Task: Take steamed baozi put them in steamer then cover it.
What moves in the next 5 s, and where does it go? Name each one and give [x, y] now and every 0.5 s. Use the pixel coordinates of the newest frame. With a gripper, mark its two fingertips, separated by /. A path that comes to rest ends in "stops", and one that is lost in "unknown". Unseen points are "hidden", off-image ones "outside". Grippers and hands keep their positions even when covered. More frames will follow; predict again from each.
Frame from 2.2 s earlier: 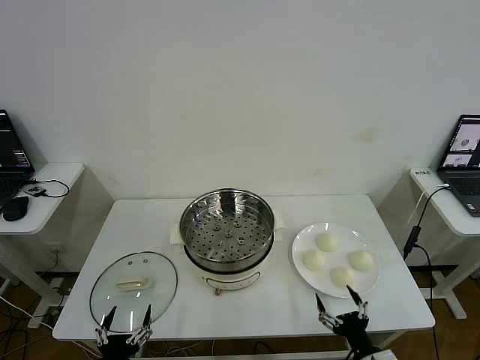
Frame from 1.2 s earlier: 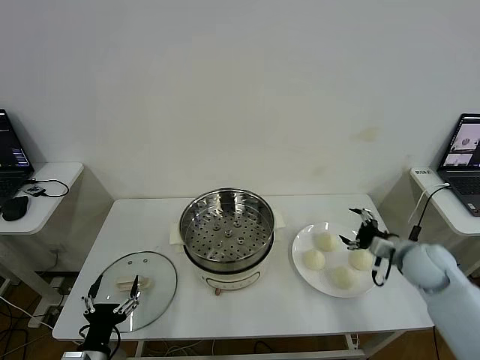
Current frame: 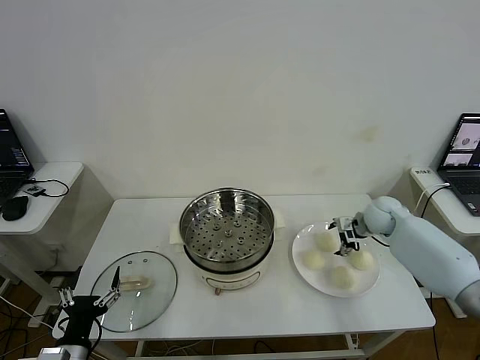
white baozi: [327, 241] [327, 241] [327, 236] [328, 230] [312, 212] [285, 187] [244, 203] [227, 210] [223, 211] [220, 211] [219, 211]
robot's left gripper: [79, 266]/[116, 266] [77, 266]/[115, 266] [76, 266]/[114, 266] [76, 266]/[114, 266] [84, 267]/[120, 266] [91, 275]/[126, 274] [85, 275]/[120, 274] [83, 275]/[119, 273] [84, 272]/[120, 271] [83, 271]/[119, 269] [82, 266]/[118, 265]
robot's right gripper: [329, 230]/[333, 254] [328, 233]/[332, 254] [325, 234]/[328, 251] [327, 227]/[330, 245] [317, 196]/[321, 216] [277, 180]/[285, 200] [234, 198]/[247, 215] [219, 205]/[235, 217] [212, 205]/[231, 216] [218, 193]/[240, 208] [281, 186]/[295, 211]

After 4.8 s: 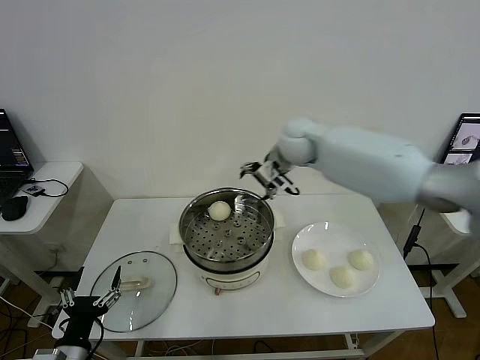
white baozi: [313, 259] [313, 259] [313, 259] [313, 259] [314, 259] [314, 258] [315, 242] [302, 206] [249, 198] [211, 219] [200, 229]
robot's right gripper: [250, 180]/[268, 203] [314, 203]/[325, 231] [323, 235]/[331, 261] [316, 246]/[323, 271] [310, 248]/[317, 272] [312, 252]/[317, 271] [317, 236]/[321, 254] [301, 191]/[304, 211] [244, 193]/[247, 214] [210, 214]/[212, 234] [201, 221]/[201, 242]

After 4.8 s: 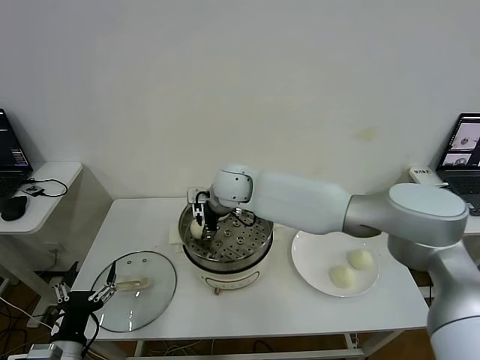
white baozi: [342, 277] [342, 277] [342, 277] [342, 277] [342, 277] [342, 277] [342, 276] [342, 273] [339, 246] [303, 201] [253, 210]
robot's right gripper: [201, 220]/[202, 240] [202, 215]/[204, 241] [246, 197]/[255, 224] [320, 214]/[332, 241] [348, 247]/[361, 274] [344, 263]/[355, 290] [338, 266]/[347, 291] [339, 268]/[346, 288] [337, 243]/[343, 262] [305, 189]/[310, 209] [245, 197]/[254, 217]

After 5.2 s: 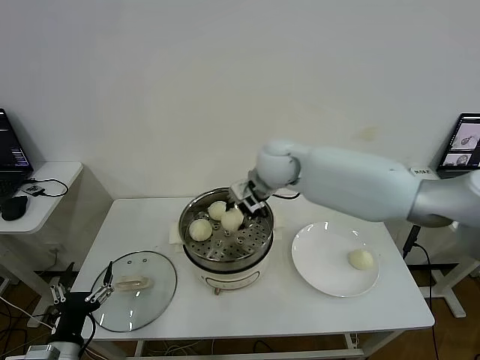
white baozi: [232, 219] [225, 240] [225, 246] stops
white baozi: [361, 259] [361, 259] [361, 259] [361, 259] [361, 259] [361, 259] [361, 259] [361, 259] [361, 258] [356, 247] [330, 211]
robot's left gripper: [72, 263]/[109, 262] [71, 262]/[108, 261] [72, 262]/[109, 261] [72, 260]/[109, 259] [72, 258]/[109, 258] [80, 257]/[117, 257] [81, 259]/[117, 260] [81, 259]/[117, 260] [80, 260]/[116, 261] [79, 260]/[116, 261] [81, 257]/[117, 257]
robot's right gripper: [228, 213]/[239, 231] [218, 236]/[234, 250] [217, 243]/[235, 256] [214, 229]/[237, 248] [255, 201]/[269, 227] [329, 213]/[337, 240] [358, 238]/[365, 264] [362, 245]/[367, 270] [359, 250]/[363, 270] [359, 245]/[363, 263] [333, 203]/[336, 222]

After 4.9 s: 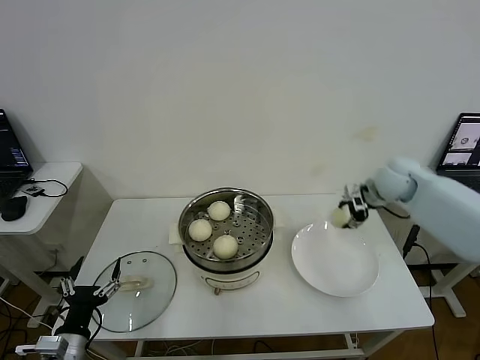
white baozi: [342, 217] [283, 188] [245, 210] [239, 222] [240, 227] stops
robot's left gripper: [81, 258]/[117, 258] [81, 255]/[117, 256] [79, 256]/[116, 256] [78, 255]/[115, 256] [77, 255]/[114, 255] [79, 255]/[115, 256] [79, 259]/[115, 260] [80, 261]/[117, 266] [89, 264]/[114, 280] [110, 272]/[122, 291] [121, 271]/[128, 290]
robot's right gripper: [342, 213]/[345, 232] [288, 180]/[290, 201] [248, 201]/[249, 222] [241, 213]/[242, 233] [243, 208]/[243, 234] [253, 188]/[250, 215] [282, 167]/[265, 192] [340, 170]/[311, 185] [408, 211]/[373, 216] [437, 237]/[399, 237] [441, 249]/[403, 249]

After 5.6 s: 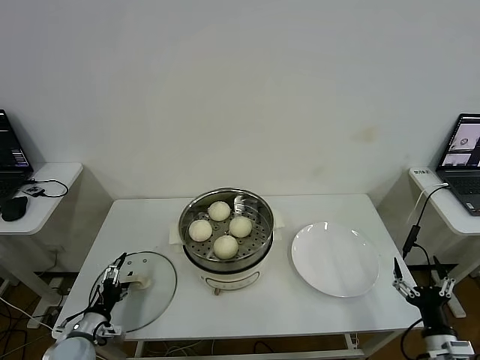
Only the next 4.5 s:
glass lid with cream handle: [133, 292] [132, 292] [119, 283] [107, 259] [119, 229] [169, 226] [202, 220] [219, 222] [226, 224] [226, 225]
robot's left gripper: [124, 254]/[131, 273] [126, 255]/[131, 269] [121, 257]/[122, 260] [98, 232]/[99, 234] [104, 197]/[105, 199] [154, 192]/[155, 194] [193, 186]/[193, 189] [216, 187]/[217, 189] [223, 191]/[224, 193] [224, 192]/[224, 195]
robot's right gripper: [438, 258]/[400, 258] [433, 260]/[395, 260] [430, 258]/[393, 259] [425, 258]/[389, 259] [417, 260]/[382, 261] [409, 261]/[373, 263] [397, 265]/[362, 266] [391, 269]/[356, 271] [389, 272]/[355, 275] [387, 273]/[353, 276]

